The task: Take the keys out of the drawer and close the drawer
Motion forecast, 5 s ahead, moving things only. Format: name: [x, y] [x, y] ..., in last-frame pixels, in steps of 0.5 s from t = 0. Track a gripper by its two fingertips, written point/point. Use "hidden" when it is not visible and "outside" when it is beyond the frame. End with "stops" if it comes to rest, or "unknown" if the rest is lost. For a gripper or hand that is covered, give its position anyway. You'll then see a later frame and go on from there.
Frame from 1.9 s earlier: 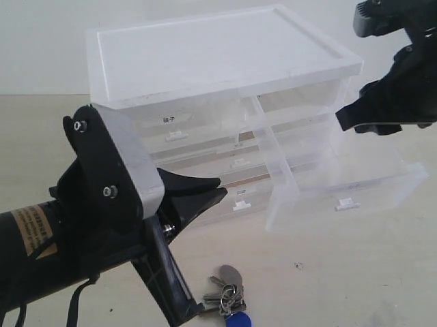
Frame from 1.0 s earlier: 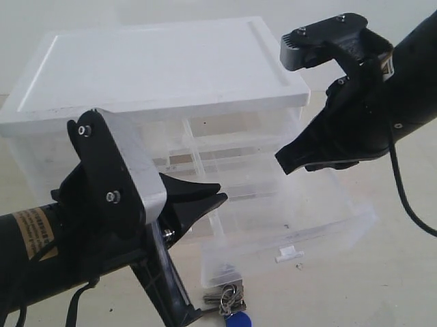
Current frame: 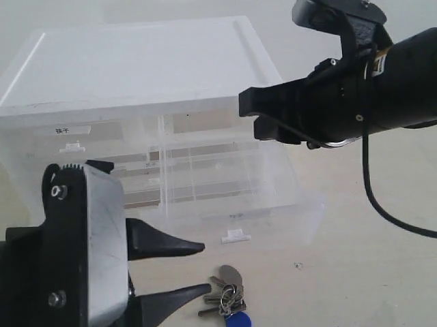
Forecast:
translucent white drawer cabinet: [142, 129] [142, 129] [142, 129] [142, 129] [142, 129] [142, 129] [142, 129] [142, 129] [142, 129] [142, 129] [157, 126]
small clear plastic drawer: [235, 200] [236, 202] [236, 202] [232, 191] [225, 173] [216, 135] [215, 133] [213, 123] [212, 119] [212, 119] [226, 118]
robot's left gripper: [199, 252]/[204, 286] [199, 218]/[206, 253] [268, 280]/[269, 286] [241, 241]/[242, 246] [223, 188]/[225, 193] [206, 137]/[209, 141] [220, 160]/[222, 164] [204, 122]/[206, 125] [74, 33]/[79, 35] outside [34, 62]/[37, 62]
robot's right gripper: [253, 131]/[277, 134] [288, 76]/[316, 73] [299, 76]/[300, 76] [256, 85]/[256, 85] [254, 85]/[254, 85] [253, 85]/[253, 85] [253, 86]/[253, 86] [253, 86]/[254, 86] [303, 26]/[304, 26] [337, 74]/[337, 74] [302, 87]/[302, 87]

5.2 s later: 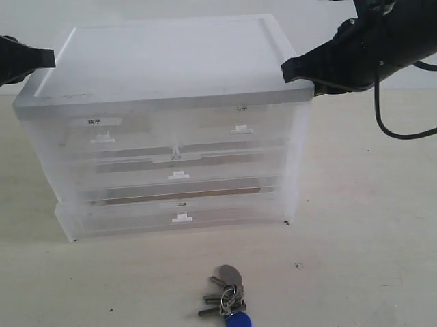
translucent white drawer cabinet: [167, 124] [163, 129] [186, 132] stops
small clear plastic drawer: [236, 117] [227, 127] [250, 129] stops
robot's left gripper: [48, 61]/[51, 61] [54, 53]/[57, 53] [64, 50]/[66, 50] outside outside outside outside outside outside outside outside
robot's right gripper: [299, 91]/[299, 91] [299, 112]/[299, 112] [329, 94]/[329, 94] outside outside stops

